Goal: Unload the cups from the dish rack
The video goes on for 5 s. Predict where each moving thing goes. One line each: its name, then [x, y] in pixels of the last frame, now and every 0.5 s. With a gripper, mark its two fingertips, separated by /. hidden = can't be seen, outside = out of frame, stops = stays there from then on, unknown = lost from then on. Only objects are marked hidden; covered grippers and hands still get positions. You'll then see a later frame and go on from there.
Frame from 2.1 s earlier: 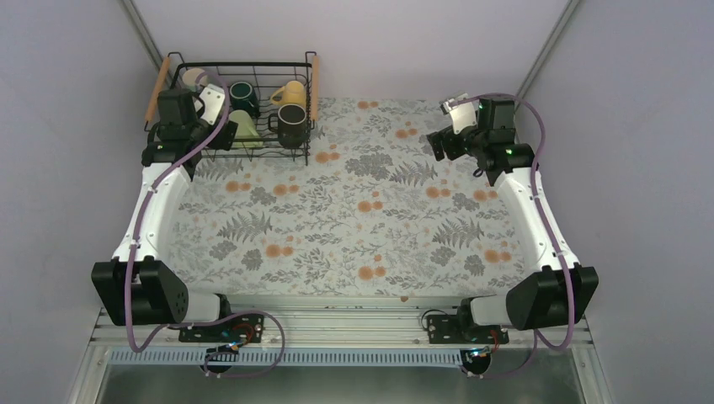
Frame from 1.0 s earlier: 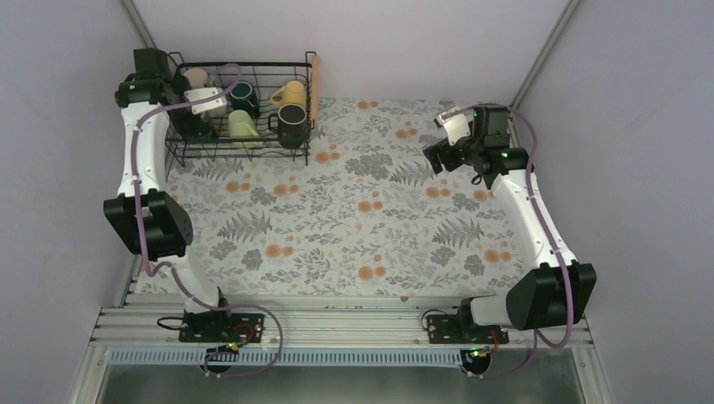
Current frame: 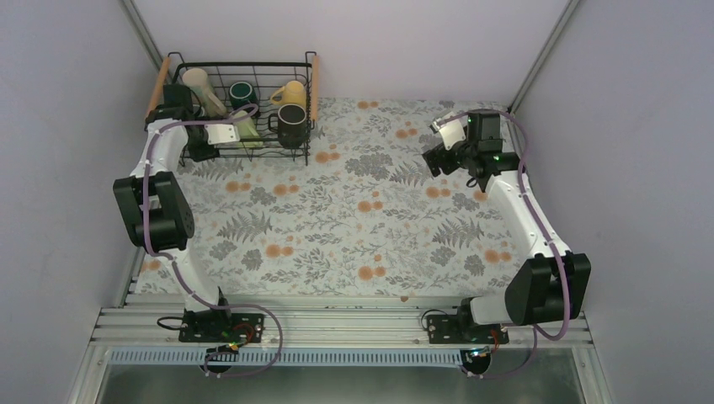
black wire dish rack: [236, 108] [236, 110] [237, 127] [242, 158] [245, 171] stops
light green mug: [244, 129] [244, 131] [245, 148] [249, 179] [252, 193] stops
large black mug: [290, 126] [290, 127] [293, 141] [300, 171] [303, 186] stops
yellow mug: [291, 97] [290, 98] [290, 112] [295, 140] [299, 154] stops
dark green mug: [244, 99] [243, 102] [241, 117] [244, 144] [248, 157] [249, 160] [249, 160] [249, 160] hidden hidden hidden
tall cream mug: [203, 92] [201, 95] [199, 112] [200, 141] [202, 152] hidden hidden [202, 155] stops
robot's left gripper: [212, 134]/[217, 155] [216, 145]/[216, 147] [218, 163]/[218, 164] [222, 207]/[222, 208] [223, 213]/[223, 226] [219, 153]/[223, 197] [246, 154]/[238, 184] [268, 176]/[268, 177] [268, 187]/[263, 198] [267, 196]/[263, 206] [264, 200]/[261, 207]
robot's right gripper: [423, 156]/[452, 137] [428, 152]/[449, 139] [428, 152]/[451, 137] [430, 153]/[455, 137] [427, 160]/[458, 141] [427, 152]/[458, 131] [421, 154]/[451, 132] [419, 161]/[448, 139] [417, 168]/[445, 147] stops

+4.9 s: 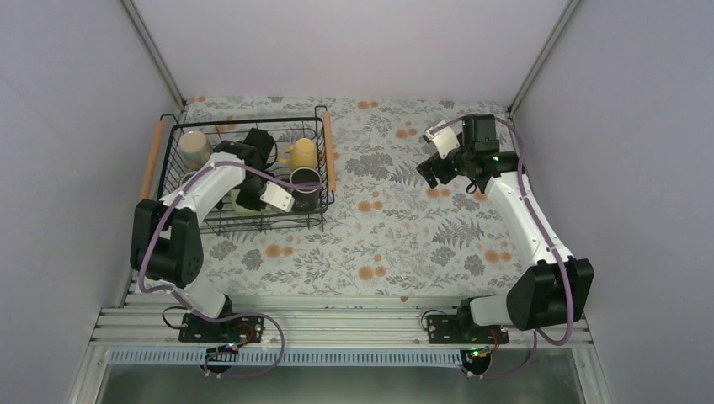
light green mug: [249, 198] [246, 198] [264, 151] [305, 121] [333, 101] [341, 92] [346, 89] [349, 90] [402, 88] [449, 121] [491, 144]
robot's left gripper: [264, 199]/[261, 207] [262, 199]/[261, 203] [267, 131]/[267, 135] [302, 114]/[303, 119] [331, 88]/[332, 93] [339, 79]/[340, 84] [344, 75]/[345, 80] [338, 67]/[343, 89] [291, 40]/[309, 80] [241, 58]/[260, 95] [230, 87]/[245, 125]
robot's right gripper: [417, 169]/[444, 148] [418, 169]/[445, 148] [418, 158]/[445, 135] [395, 143]/[413, 113] [373, 123]/[382, 100] [344, 122]/[347, 99] [341, 113]/[342, 101] [344, 110]/[344, 106] [394, 101]/[396, 99] [444, 135]/[446, 133] [486, 152]/[489, 150]

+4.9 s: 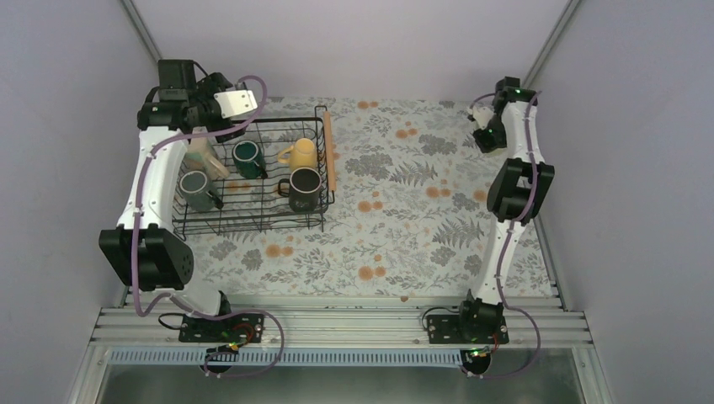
large black mug: [303, 190] [303, 190] [303, 190] [303, 190] [303, 190] [303, 190] [303, 190] [303, 190] [290, 149] [314, 80] [336, 49]
robot's left gripper: [231, 86]/[246, 125] [231, 94]/[245, 132] [239, 109]/[250, 147] [246, 115]/[256, 152] [267, 141]/[268, 179] [286, 164]/[281, 195] [290, 176]/[288, 187] [288, 182]/[288, 186] [272, 144]/[272, 148] [291, 82]/[293, 87] [316, 54]/[318, 59]
robot's right gripper: [483, 151]/[486, 150] [487, 159]/[490, 158] [488, 162]/[492, 160] [485, 159]/[504, 151] [457, 136]/[486, 115] [424, 142]/[451, 119] [424, 152]/[448, 132] [422, 151]/[445, 130] [408, 127]/[431, 105] [383, 107]/[398, 81] [369, 106]/[375, 80]

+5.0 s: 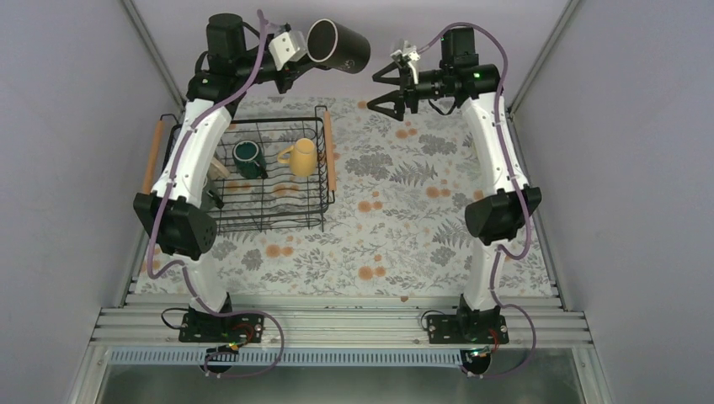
large black mug: [338, 47] [347, 42] [366, 52] [376, 53] [387, 47] [412, 79] [432, 112] [437, 136] [435, 147] stops
robot's left gripper: [317, 54]/[319, 59] [328, 52]/[329, 57] [349, 63]/[350, 68] [355, 65]/[355, 70] [344, 59]/[347, 84] [287, 17]/[306, 60] [250, 31]/[273, 73] [243, 62]/[262, 103] [242, 82]/[259, 121] [242, 86]/[258, 125] [250, 94]/[263, 132]
robot's right gripper: [369, 105]/[375, 79] [387, 82]/[385, 55] [383, 80]/[378, 56] [374, 75]/[373, 71] [380, 68]/[380, 65] [410, 75]/[412, 73] [429, 119]/[431, 117] [432, 143]/[434, 141] [431, 157]/[432, 155] [429, 149]/[441, 137] [420, 109]/[443, 84]

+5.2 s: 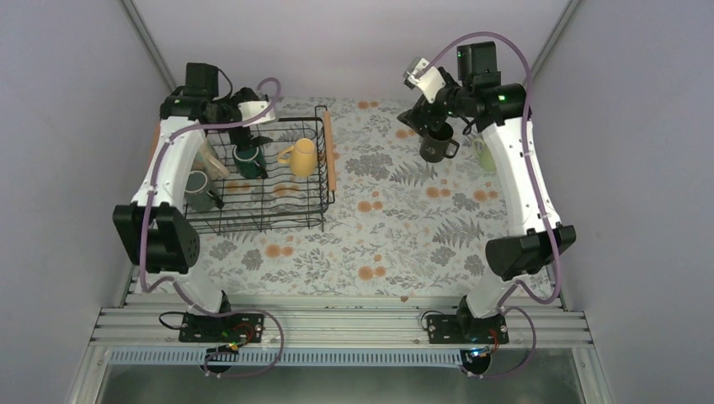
yellow mug: [300, 157] [300, 157] [300, 158] [299, 160] [296, 152] [303, 104] [323, 80] [335, 67] [351, 73] [368, 77] [377, 79]
robot's left gripper: [264, 106]/[271, 140] [285, 134]/[285, 154] [290, 146]/[289, 158] [289, 155]/[289, 158] [281, 147]/[281, 150] [284, 99]/[285, 104] [302, 78]/[304, 82] [314, 75]/[316, 79] [332, 82]/[333, 86] [350, 90]/[350, 95] [364, 87]/[364, 91]
robot's right gripper: [399, 119]/[421, 88] [393, 144]/[411, 114] [394, 151]/[411, 121] [394, 151]/[411, 121] [392, 144]/[410, 113] [381, 132]/[396, 101] [368, 118]/[370, 89] [380, 110]/[376, 83] [383, 103]/[375, 78] [383, 97]/[378, 82] [381, 93]/[378, 86]

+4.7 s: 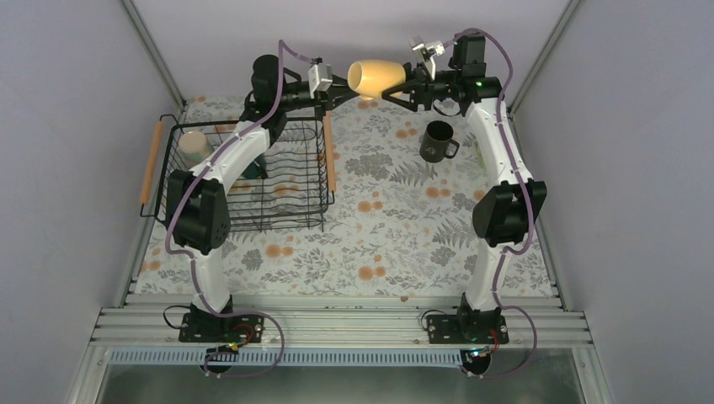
yellow mug: [376, 78] [378, 80] [403, 71] [403, 98] [396, 127] [395, 142] stops
robot's left gripper: [359, 87]/[360, 91] [366, 90]/[367, 94] [352, 77]/[357, 100] [286, 44]/[301, 78] [229, 46]/[254, 78] [198, 49]/[229, 77] [207, 61]/[234, 89] [208, 80]/[223, 118] [238, 129]/[238, 163] [261, 144]/[256, 172] [267, 156]/[261, 178]
robot's right gripper: [382, 95]/[378, 84] [376, 91]/[376, 89] [394, 77]/[395, 76] [398, 108]/[399, 107] [394, 141]/[395, 140] [388, 155]/[389, 154] [380, 160]/[392, 140] [380, 136]/[397, 110] [368, 132]/[383, 100] [365, 147]/[378, 116] [366, 151]/[377, 121]

